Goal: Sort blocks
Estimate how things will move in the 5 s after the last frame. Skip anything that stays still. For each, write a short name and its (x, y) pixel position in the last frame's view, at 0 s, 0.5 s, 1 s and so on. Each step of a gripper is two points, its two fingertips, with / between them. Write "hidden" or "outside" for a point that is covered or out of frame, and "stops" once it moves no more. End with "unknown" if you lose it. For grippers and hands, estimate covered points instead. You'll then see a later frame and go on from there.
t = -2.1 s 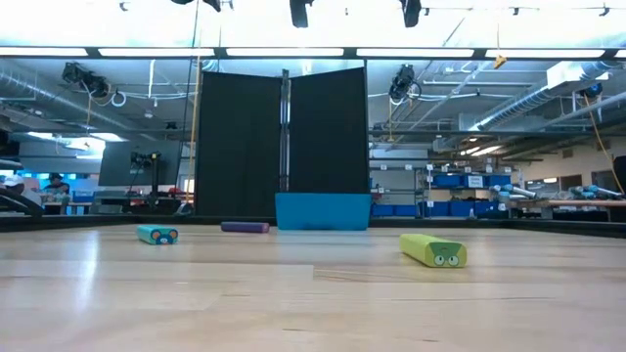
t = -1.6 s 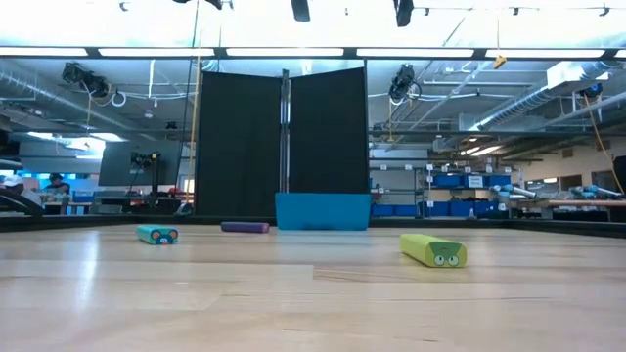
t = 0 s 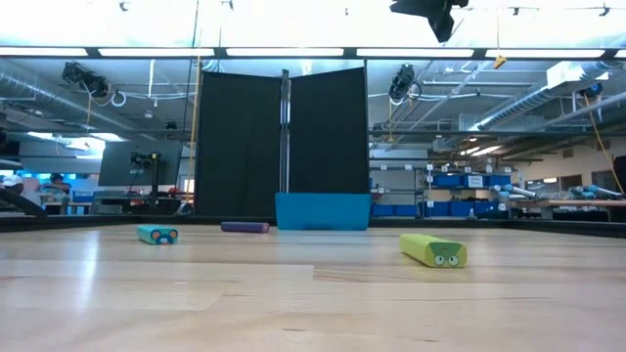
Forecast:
robot's left gripper: outside outside outside outside outside outside outside outside (116, 59)/(115, 59) (162, 139)/(145, 133) (179, 199)/(144, 199)
robot's right gripper: outside/(391, 8) (394, 6)/(393, 7) (394, 6)/(394, 7) (394, 5)/(394, 6) (394, 4)/(394, 7) (393, 5)/(393, 7) (393, 5)/(393, 8) (393, 11)/(393, 12) (393, 9)/(393, 13) (397, 18)/(397, 23) (403, 23)/(404, 28)

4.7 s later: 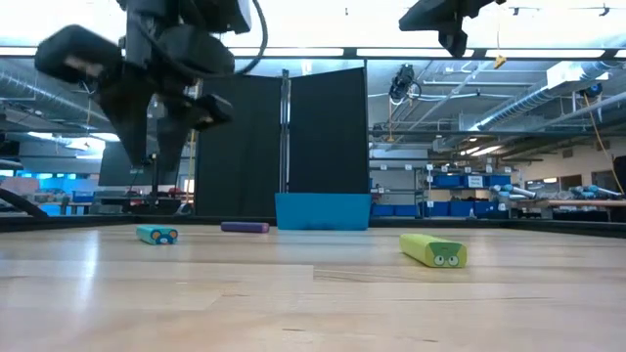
teal block with face: (156, 235) (167, 220) (177, 206) (188, 192) (332, 15) hidden hidden hidden hidden hidden hidden
robot's left gripper: (167, 171)/(138, 165) (171, 214)/(135, 215) (152, 248)/(119, 252) (177, 206)/(165, 201) (333, 26)/(333, 11) outside outside outside outside outside outside
robot's right gripper: (399, 23)/(400, 27) (407, 29)/(407, 33) (414, 25)/(414, 29) (434, 9)/(434, 14) outside outside outside outside outside outside outside

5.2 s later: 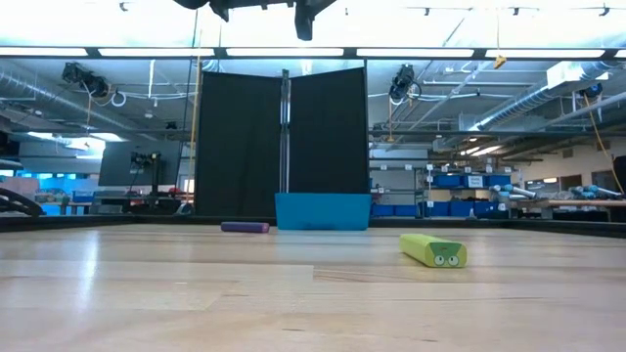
robot's left gripper: outside outside outside outside outside outside (322, 12)/(322, 12) (278, 55)/(277, 53) (247, 104)/(245, 99) (247, 146)/(243, 140) (242, 183)/(235, 182)
robot's right gripper: outside outside outside outside outside outside (534, 96)/(534, 96) (488, 97)/(488, 97) stops

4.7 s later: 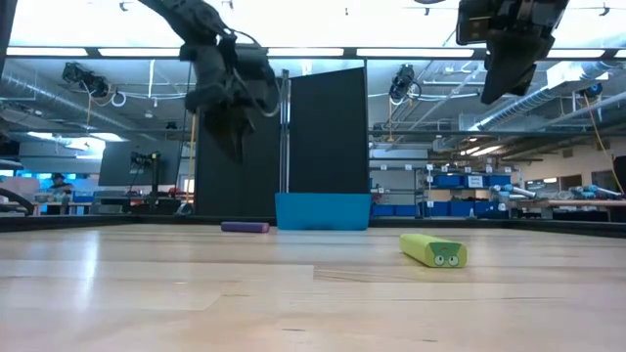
purple block: (245, 227) (245, 227) (245, 227) (245, 223) (256, 203) (298, 194) hidden hidden hidden hidden hidden
robot's left gripper: (241, 163)/(234, 159) (239, 193)/(231, 191) (240, 221)/(231, 222) (243, 231)/(233, 233) (255, 195)/(250, 193) (312, 162)/(315, 160) (308, 209)/(310, 208) (309, 207)/(317, 205) (329, 132)/(330, 132) (337, 79)/(337, 79) (358, 16)/(358, 16)
robot's right gripper: (484, 101)/(484, 102) (485, 100)/(485, 100) (487, 98)/(487, 99) (487, 98)/(487, 99) (487, 98)/(487, 98) (484, 98)/(484, 99) (477, 97)/(477, 98) (476, 95)/(476, 98) (475, 95)/(475, 97) (448, 71)/(448, 73) (434, 53)/(435, 55)

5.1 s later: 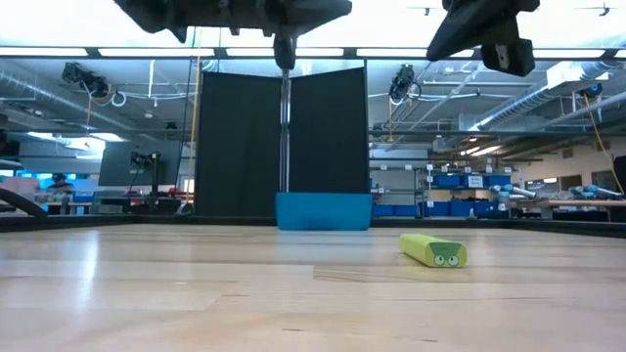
yellow-green block with face: (432, 250) (432, 250) (432, 250) (432, 249) (433, 244) (382, 149) hidden hidden hidden hidden hidden
robot's left gripper: (352, 7)/(352, 7) outside outside (272, 30)/(272, 30) (272, 30)/(272, 30) (273, 22)/(272, 22) outside outside outside outside outside
robot's right gripper: (429, 57)/(430, 59) (425, 120)/(444, 131) (387, 195)/(444, 218) (398, 222)/(448, 239) (419, 257)/(450, 265) (367, 151)/(385, 163) outside outside outside outside outside

